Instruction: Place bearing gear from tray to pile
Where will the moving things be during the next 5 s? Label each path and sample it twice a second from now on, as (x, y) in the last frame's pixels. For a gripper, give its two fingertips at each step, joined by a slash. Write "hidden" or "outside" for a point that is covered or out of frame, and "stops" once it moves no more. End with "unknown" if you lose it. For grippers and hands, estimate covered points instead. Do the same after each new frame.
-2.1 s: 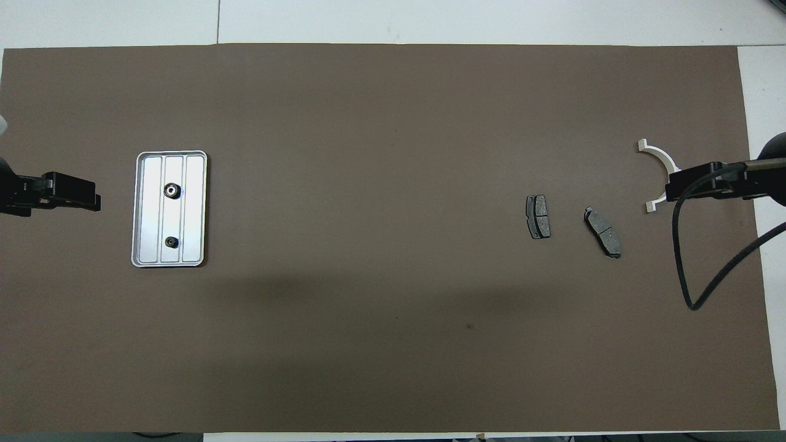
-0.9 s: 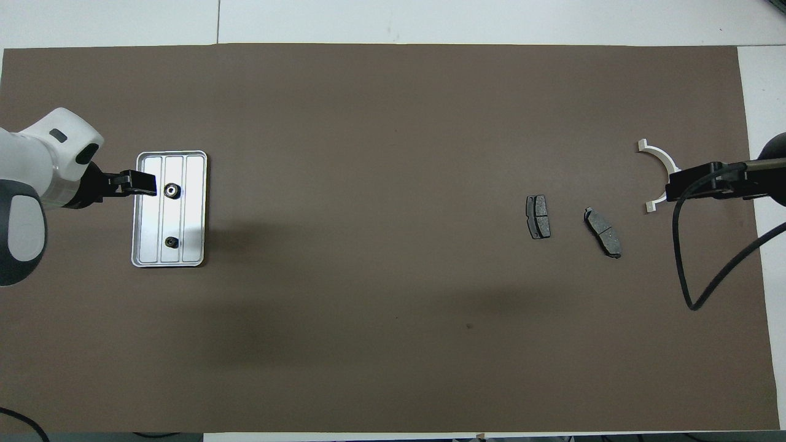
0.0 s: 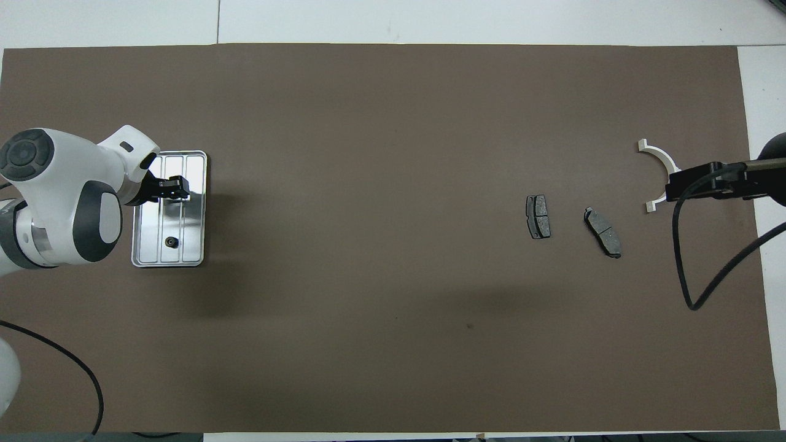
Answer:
larger black bearing gear: (172, 190) (172, 190) (175, 189) (205, 179) (328, 167) (340, 188) (349, 204) (349, 204) (349, 204) hidden hidden
robot's left gripper: (183, 191)/(153, 196) (183, 190)/(157, 194) (178, 190)/(163, 192) (225, 163)/(209, 169) (341, 184)/(326, 191) (357, 199)/(340, 208) (298, 185)/(256, 199) (177, 213)/(132, 220) (192, 233)/(150, 242) (185, 233)/(154, 240) (180, 234)/(149, 240)
robot's right gripper: (744, 191)/(672, 192) (744, 191)/(672, 192) (744, 191)/(672, 192) (744, 191)/(672, 192) (731, 190)/(662, 192) (647, 184)/(590, 187) (587, 187)/(534, 181) (477, 200)/(429, 187) (403, 205)/(361, 189) (375, 202)/(336, 186) (372, 206)/(334, 192)

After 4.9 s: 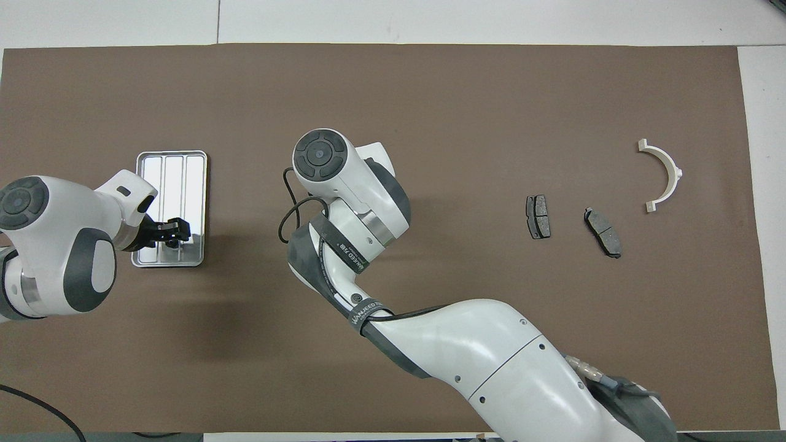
smaller black bearing gear: (171, 242) (171, 242) (171, 238) (136, 221) (150, 201) (317, 155) (352, 157) (352, 172) (341, 184) (338, 188) hidden
robot's left gripper: (180, 234)/(149, 240) (179, 238)/(158, 242) (169, 236)/(158, 238) (120, 217)/(107, 220) (202, 193)/(190, 198) (328, 171)/(318, 177) (343, 172)/(334, 178) (340, 183)/(331, 189) (289, 155)/(249, 177) (157, 185)/(100, 202) (138, 202)/(80, 219)
robot's right gripper: (373, 206)/(335, 192) (370, 209)/(337, 197) (358, 204)/(344, 199) (387, 191)/(372, 187) (544, 127)/(525, 128) (591, 122)/(575, 126) (601, 131)/(586, 135) (598, 136)/(583, 140) (595, 135)/(550, 144) (451, 188)/(402, 180) (377, 203)/(334, 190)

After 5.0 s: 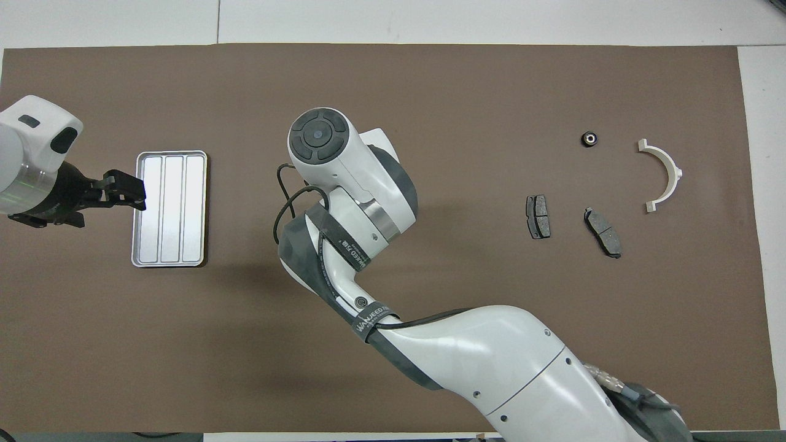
robot's left gripper: (138, 203)/(80, 219) (139, 202)/(81, 218) (137, 202)/(79, 218) (137, 202)/(79, 218) (137, 202)/(79, 218) (137, 202)/(79, 218) (137, 202)/(79, 218) (136, 202)/(78, 218) (107, 196)/(43, 215) (105, 201)/(39, 219) (102, 200)/(36, 219)
robot's right gripper: (375, 203)/(333, 190) (362, 195)/(320, 183) (362, 206)/(322, 196) (360, 201)/(332, 194) (359, 196)/(330, 189) (358, 192)/(335, 186) (352, 189)/(342, 187) (379, 182)/(369, 181) (522, 117)/(510, 119) (545, 130)/(535, 133) (554, 132)/(534, 137)

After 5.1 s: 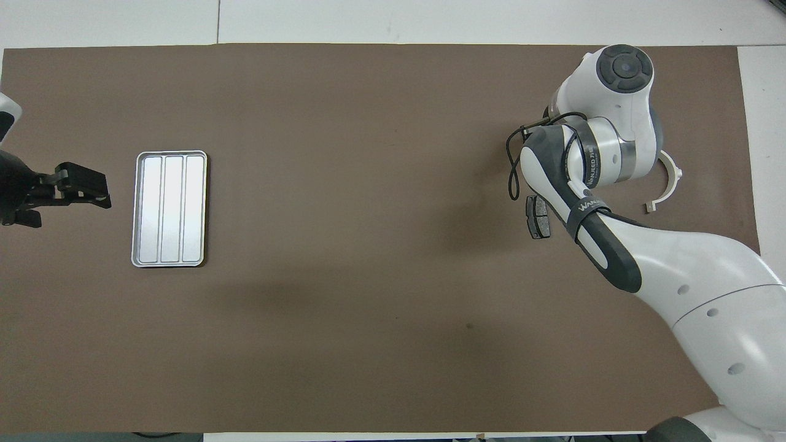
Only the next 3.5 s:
robot's right gripper: (557, 131)/(531, 138) (567, 126)/(526, 137) (584, 117)/(541, 128) (634, 119)/(582, 130) (719, 188)/(650, 200) (726, 216)/(656, 227) (723, 217)/(653, 229) (734, 214)/(663, 225)

